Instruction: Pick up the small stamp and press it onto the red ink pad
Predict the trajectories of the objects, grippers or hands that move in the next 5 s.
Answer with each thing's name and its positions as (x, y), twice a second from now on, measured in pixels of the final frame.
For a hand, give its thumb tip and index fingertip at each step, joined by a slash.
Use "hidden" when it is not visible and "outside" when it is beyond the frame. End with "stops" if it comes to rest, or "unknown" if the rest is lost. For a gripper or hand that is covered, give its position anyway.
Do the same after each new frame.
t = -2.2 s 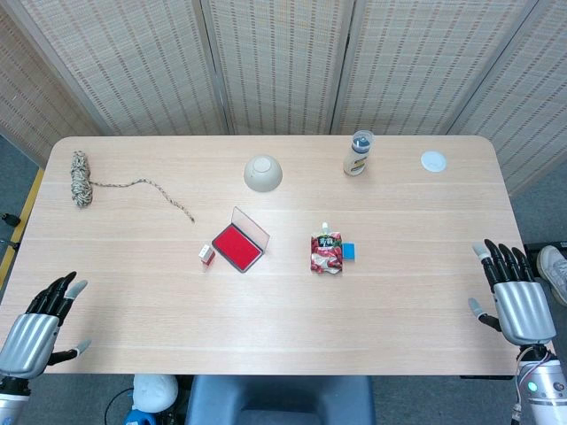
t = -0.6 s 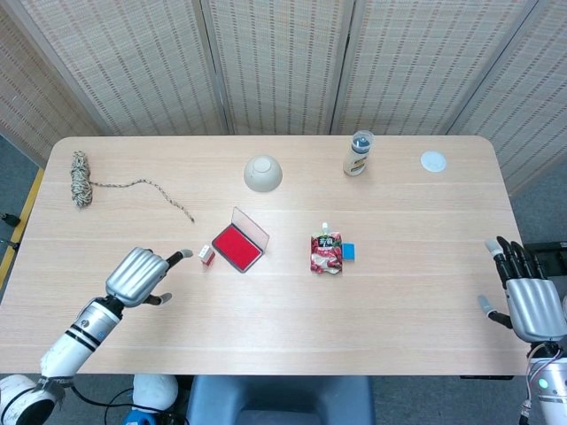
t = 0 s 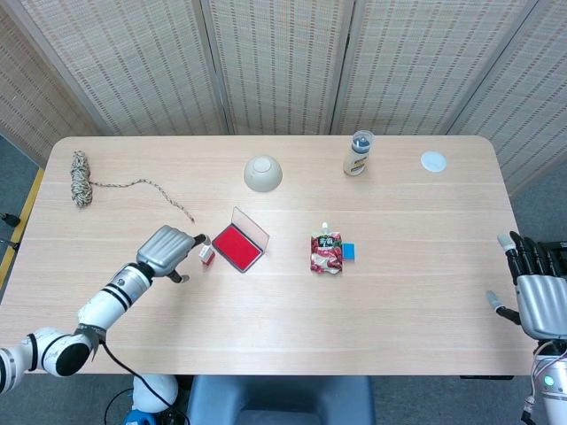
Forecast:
small white and red stamp: (206, 255) (206, 255) (206, 255) (206, 255) (206, 255) (206, 256) (206, 256) (205, 254) (209, 249) (226, 244) (230, 243)
left robot hand: (187, 278)/(208, 241) (197, 272)/(216, 243) (201, 265)/(217, 241) (203, 264)/(217, 243) (202, 264)/(214, 245) (200, 262)/(212, 245) (199, 261)/(209, 246) (198, 259)/(208, 244) (203, 255)/(213, 240) (222, 251)/(232, 235) (227, 250)/(237, 236)
right robot hand: (489, 293)/(501, 236) (496, 292)/(511, 235) (501, 291)/(517, 234) (503, 291)/(520, 233) (503, 291)/(521, 233) (503, 290)/(519, 233) (501, 290)/(517, 233) (500, 291)/(516, 233) (500, 292)/(515, 234) (510, 294)/(529, 235) (515, 293)/(536, 234)

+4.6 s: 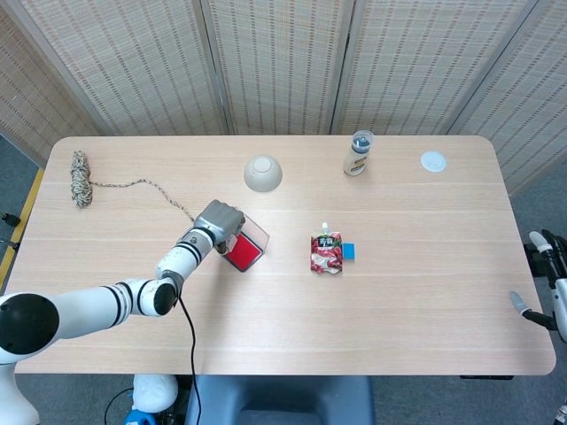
small white and red stamp: (229, 243) (231, 243) (232, 245) (233, 247) (232, 248) (228, 249) (217, 253) (213, 261) (214, 265) (214, 269) (212, 271)
left robot hand: (226, 250)/(236, 235) (228, 250)/(237, 236) (229, 251)/(239, 237) (230, 253)/(239, 238) (228, 256)/(238, 240) (225, 257)/(236, 241) (212, 261)/(222, 244) (207, 269)/(216, 251) (207, 273)/(216, 256) (207, 277)/(216, 259) (206, 279)/(215, 261)

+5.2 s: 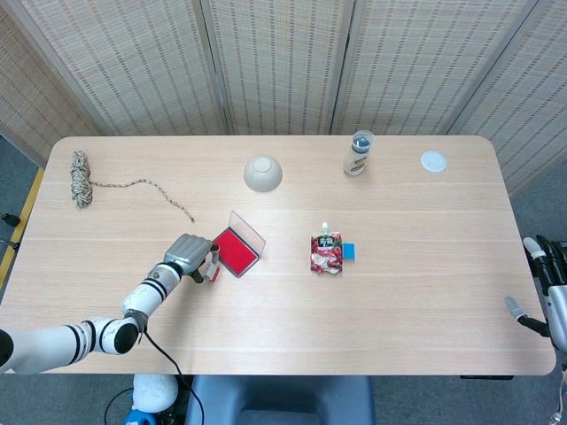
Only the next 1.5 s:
left robot hand: (206, 279)/(214, 261) (204, 281)/(220, 244) (177, 280)/(187, 230) (139, 278)/(138, 222)

